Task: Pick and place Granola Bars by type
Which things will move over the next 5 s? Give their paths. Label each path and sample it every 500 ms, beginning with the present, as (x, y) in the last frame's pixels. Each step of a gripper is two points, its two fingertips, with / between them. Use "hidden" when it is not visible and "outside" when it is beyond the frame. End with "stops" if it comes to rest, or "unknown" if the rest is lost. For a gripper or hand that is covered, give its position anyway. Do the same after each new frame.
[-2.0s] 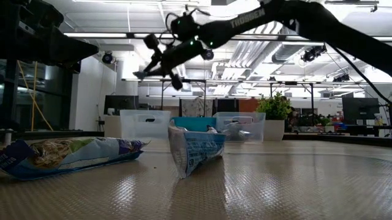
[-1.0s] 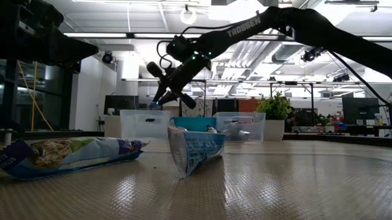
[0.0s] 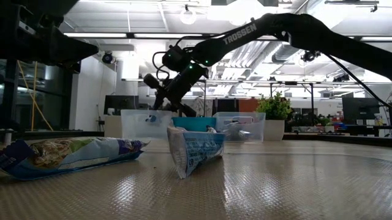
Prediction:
small blue granola bar: (153, 120) (152, 124) (152, 129) stops
right gripper: (149, 116)/(157, 119) (148, 114)/(157, 117) (149, 108)/(157, 111) outside outside outside outside outside (200, 50)/(237, 57) (190, 95)/(240, 101) (184, 134)/(234, 141)

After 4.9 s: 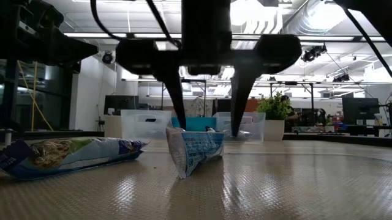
blue and white granola bar: (195, 150) (195, 150) (195, 150) (191, 150) (187, 149) (173, 139) (149, 112) (126, 80) hidden hidden hidden
right gripper: (184, 131)/(234, 138) (183, 145)/(234, 151) (183, 153)/(232, 159) (194, 154)/(222, 161) (199, 154)/(218, 160) (187, 149)/(206, 155) (165, 126)/(180, 132) (141, 97)/(153, 102) outside outside outside

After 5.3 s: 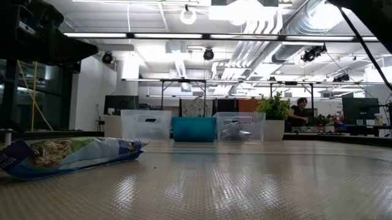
blue and white granola bar: hidden hidden (151, 59) (154, 91) (157, 100) (159, 106) (156, 107) (153, 105) (153, 105) (148, 110) (142, 121)
right gripper: outside outside (152, 53)/(158, 55) (156, 85)/(161, 87) (157, 94)/(162, 96) (159, 100)/(165, 103) (155, 101)/(162, 104) (152, 99)/(159, 101) (148, 95)/(157, 99) (142, 87)/(150, 96) (136, 69)/(142, 85)

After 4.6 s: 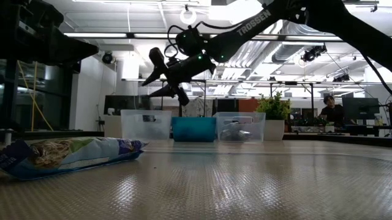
blue and white granola bar: (146, 112) (141, 123) stops
right gripper: (141, 86)/(148, 96) (135, 65)/(141, 82) (136, 21)/(140, 28) outside outside outside outside outside (3, 29)/(20, 54) (58, 62)/(85, 81) (95, 92)/(139, 113)

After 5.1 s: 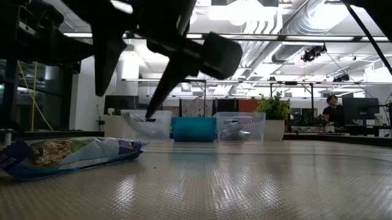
blue and purple granola bar: (71, 156) (71, 156) (71, 156) (67, 155) (66, 120) (66, 76) (66, 40) hidden hidden hidden (156, 56)
right gripper: (99, 97)/(146, 119) (86, 134)/(139, 154) (88, 145)/(136, 161) (94, 148)/(127, 161) (93, 116)/(116, 128) (91, 76)/(106, 88) (89, 44)/(98, 55) outside outside outside (156, 47)/(161, 50)

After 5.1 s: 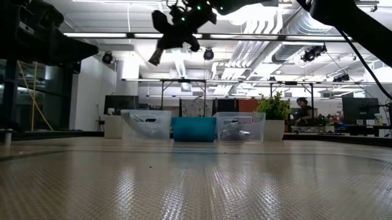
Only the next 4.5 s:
blue and purple granola bar: (156, 56) (156, 80) (144, 102) (146, 116) (147, 122) (147, 125) stops
right gripper: (156, 47)/(161, 50) (156, 72)/(161, 75) (145, 96)/(150, 100) (148, 110)/(153, 112) (147, 114)/(156, 117) (147, 106)/(156, 112) (149, 73)/(157, 82) (155, 13)/(160, 24) outside outside

